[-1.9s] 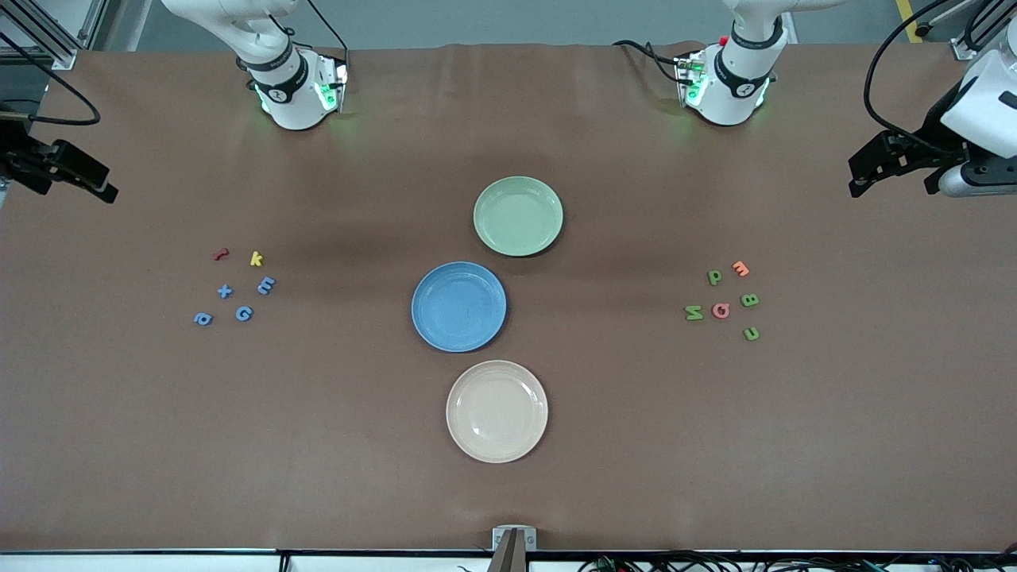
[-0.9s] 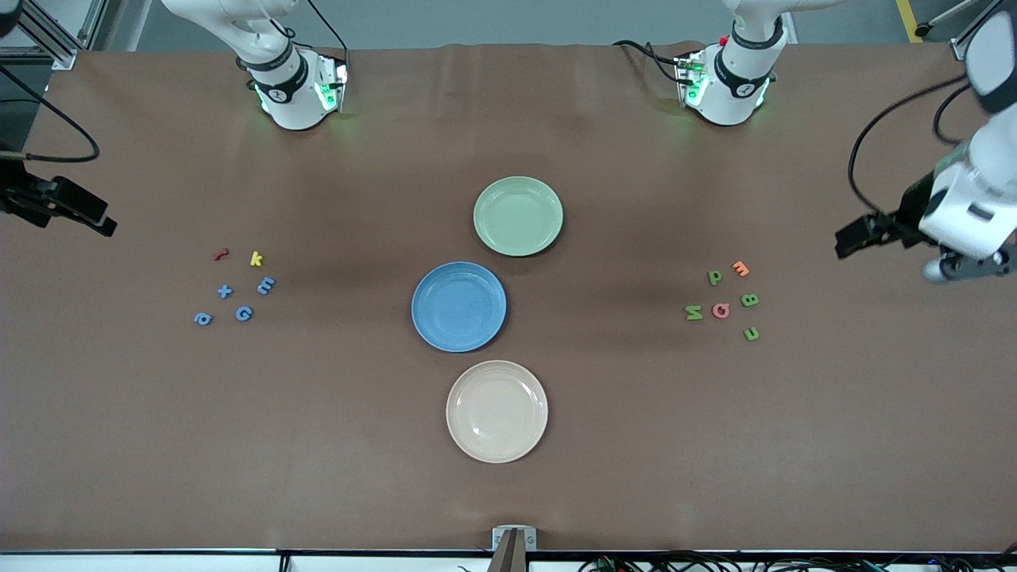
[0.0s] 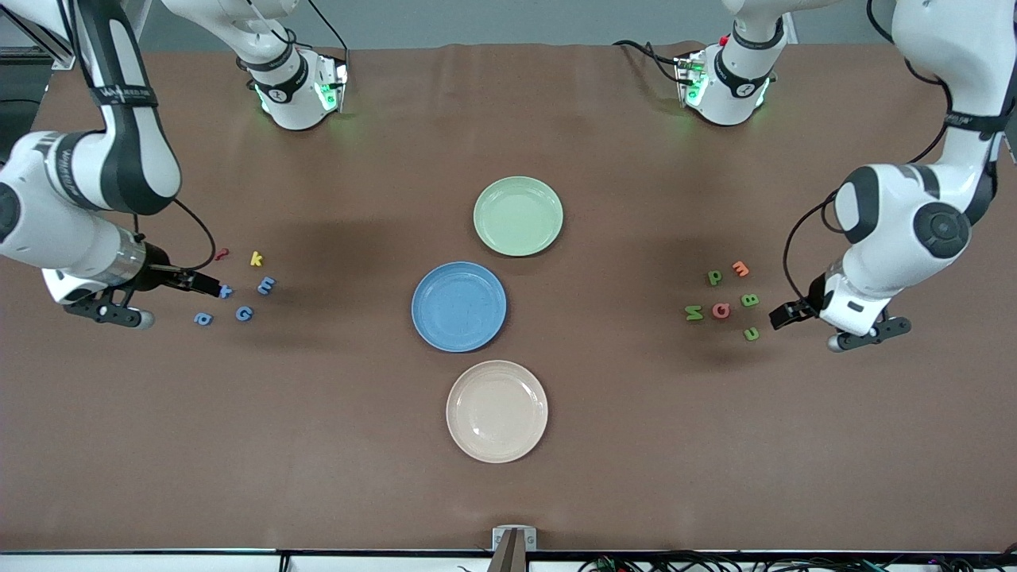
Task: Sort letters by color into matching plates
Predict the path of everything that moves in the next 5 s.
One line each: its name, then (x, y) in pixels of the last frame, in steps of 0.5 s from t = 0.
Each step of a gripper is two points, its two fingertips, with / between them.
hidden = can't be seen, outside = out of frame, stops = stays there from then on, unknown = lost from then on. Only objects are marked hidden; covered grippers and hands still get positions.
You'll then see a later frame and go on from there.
blue letter E: (265, 286) (265, 286) (265, 286) (265, 286) (265, 286) (265, 286) (265, 286) (268, 285) (280, 276) (324, 270) hidden
robot's left gripper: (776, 327)/(813, 316) (757, 336)/(784, 328) (748, 341)/(771, 334) (746, 341)/(767, 334) (749, 343)/(770, 334) (749, 343)/(770, 334) (746, 343)/(767, 334) (744, 342)/(764, 333) (748, 341)/(758, 337) (725, 334)/(735, 330) (637, 308)/(647, 302)
robot's right gripper: (174, 282)/(217, 291) (209, 274)/(247, 287) (233, 281)/(268, 293) (243, 284)/(277, 295) (249, 284)/(277, 293) (254, 285)/(276, 292) (261, 288)/(272, 292) (262, 288)/(272, 291) (274, 279)/(285, 282) (307, 276)/(319, 279) (395, 272)/(406, 277)

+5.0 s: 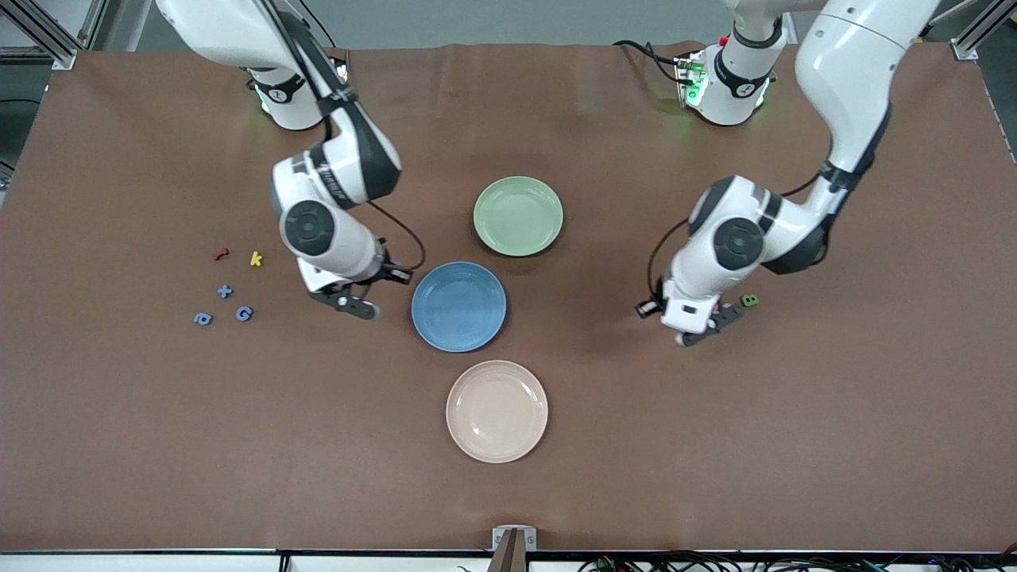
robot's left gripper: (645, 311)/(654, 305) (569, 270)/(577, 262) (519, 232)/(526, 223) (526, 258)/(546, 229) (611, 310)/(636, 281) (672, 322)/(707, 306) (671, 316)/(701, 311) (677, 314)/(705, 311) (681, 320)/(707, 318) stops
robot's right gripper: (388, 272)/(399, 276) (454, 287)/(465, 292) (455, 300)/(465, 305) (456, 302)/(466, 307) (445, 294)/(478, 310) (405, 272)/(445, 291) (298, 289)/(342, 303) (209, 312)/(256, 322) (166, 321)/(212, 329) (180, 330)/(222, 335) (203, 324)/(239, 329)

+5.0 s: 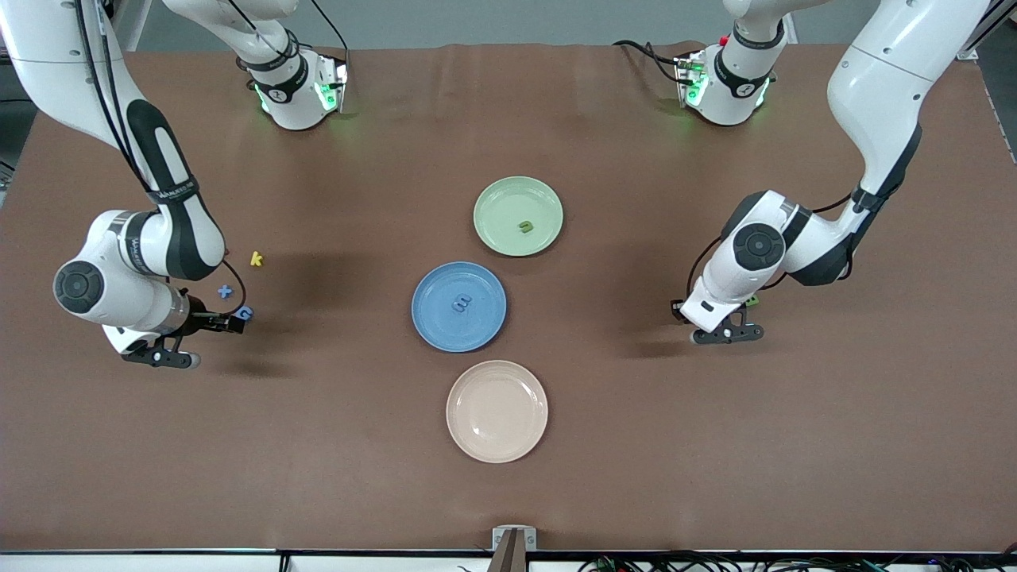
robot's left gripper: (686, 321)/(702, 319) (635, 303)/(650, 299) (556, 255)/(570, 249) (520, 220)/(537, 209) (557, 259)/(589, 232) (670, 317)/(701, 292) (743, 324)/(776, 310) (763, 316)/(791, 311) (751, 310)/(777, 306) (746, 306)/(772, 302) (742, 307)/(766, 302)
robot's right gripper: (204, 325)/(239, 329) (216, 318)/(249, 322) (225, 312)/(257, 316) (233, 312)/(257, 315) (239, 314)/(253, 316) (239, 314)/(254, 316) (254, 309)/(269, 309) (314, 304)/(329, 306) (406, 285)/(420, 290) (442, 294)/(456, 300) (435, 298)/(449, 304)

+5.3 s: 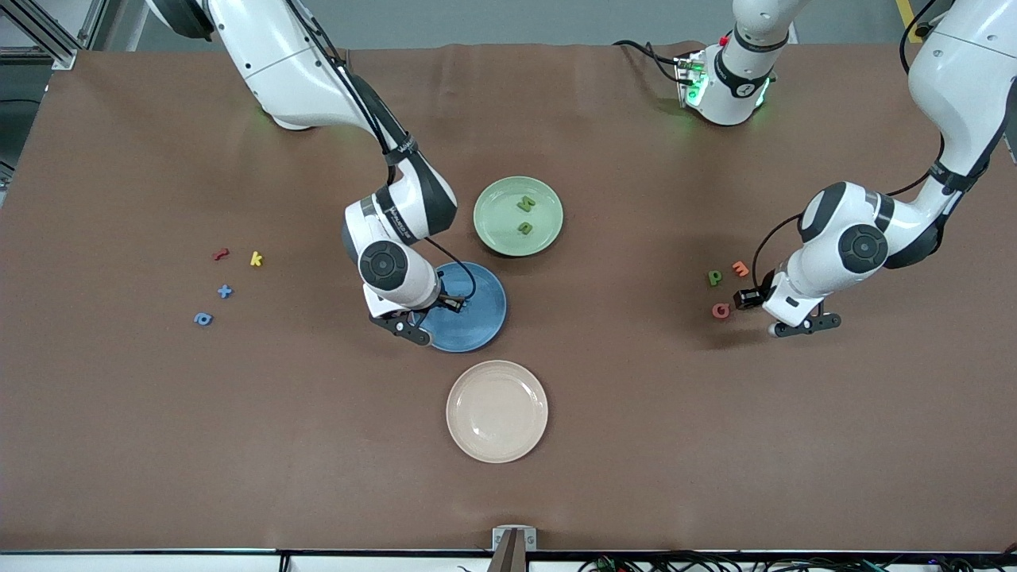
robot's left gripper: (740, 307)/(764, 302) (740, 306)/(763, 302) (740, 305)/(757, 302) (734, 308)/(749, 305) (651, 283)/(666, 278) (560, 250)/(574, 244) (514, 227)/(526, 218) (507, 251)/(538, 228) (588, 301)/(624, 277) (667, 305)/(708, 290) (694, 288)/(736, 278)
robot's right gripper: (434, 296)/(448, 302) (424, 288)/(455, 301) (398, 275)/(437, 292) (323, 290)/(366, 304) (233, 313)/(277, 320) (175, 311)/(218, 314) (172, 303)/(213, 305) (186, 297)/(226, 298) (186, 293)/(225, 295) (195, 293)/(232, 294) (207, 293)/(236, 294)

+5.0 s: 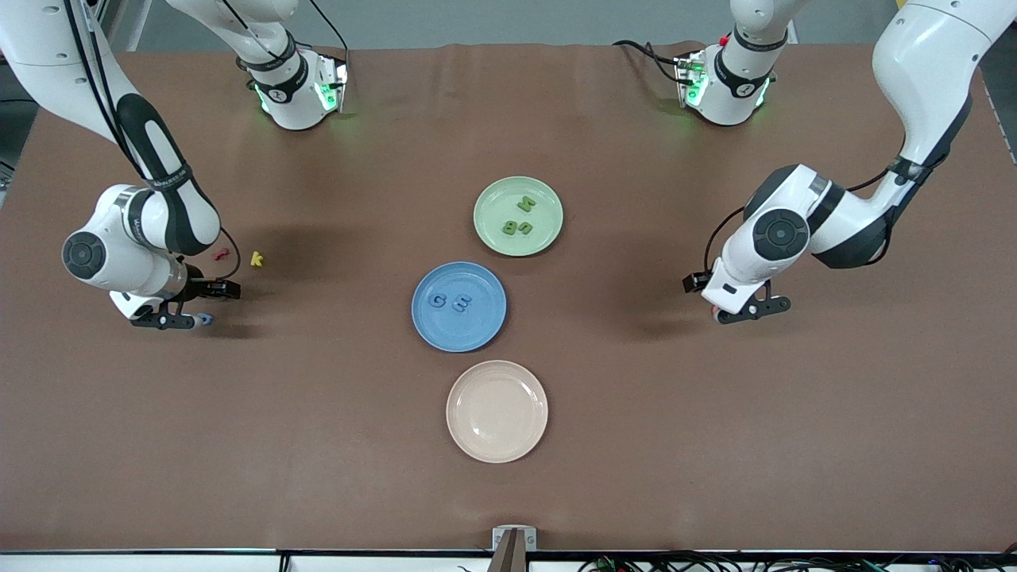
robot's left gripper: (695, 288)/(737, 279) (696, 284)/(729, 277) (699, 280)/(724, 276) (703, 280)/(726, 276) (704, 280)/(726, 277) (705, 280)/(726, 276) (704, 280)/(724, 276) (705, 280)/(723, 276) (708, 280)/(719, 277) (701, 287)/(712, 284) (637, 279)/(648, 275)
robot's right gripper: (206, 293)/(237, 294) (215, 293)/(233, 293) (217, 293)/(230, 294) (219, 291)/(233, 292) (223, 290)/(237, 290) (257, 289)/(272, 290) (317, 287)/(332, 290) (396, 279)/(410, 284) (456, 286)/(469, 292) (468, 303)/(481, 310) (474, 312)/(486, 319)

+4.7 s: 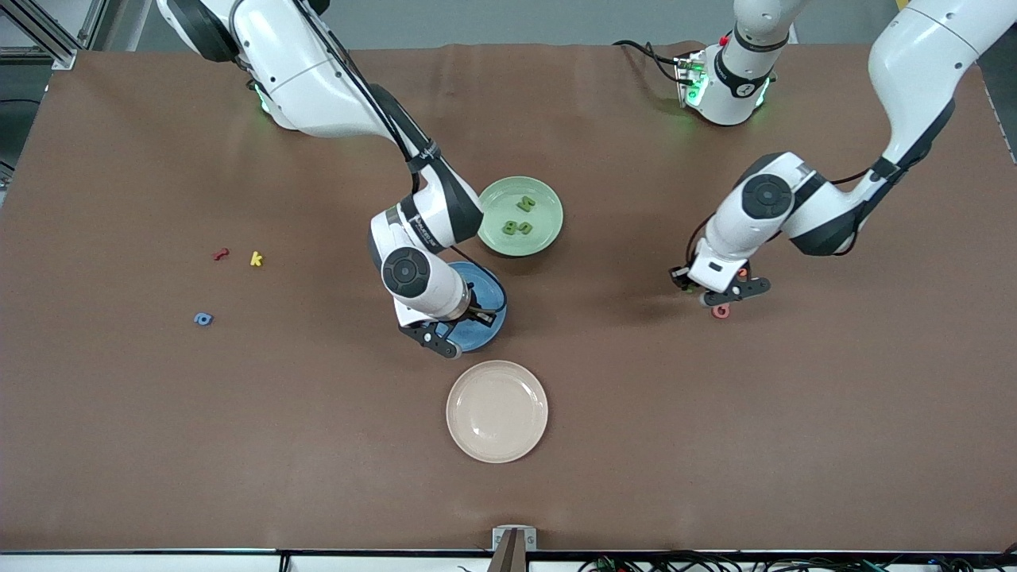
robot's left gripper: (684, 287)/(696, 284) (611, 271)/(622, 267) (540, 227)/(550, 222) (528, 237)/(553, 221) (569, 292)/(604, 267) (665, 353)/(708, 330) (741, 372)/(790, 354) (786, 361)/(839, 345) (858, 319)/(918, 306) (873, 230)/(936, 217) (856, 191)/(921, 186)
robot's right gripper: (470, 309)/(483, 316) (472, 311)/(490, 320) (438, 283)/(476, 302) (345, 289)/(389, 305) (247, 307)/(294, 316) (158, 315)/(204, 318) (132, 314)/(176, 314) (161, 317)/(202, 317) (166, 319)/(207, 319) (173, 320)/(211, 320) (180, 321)/(212, 321)

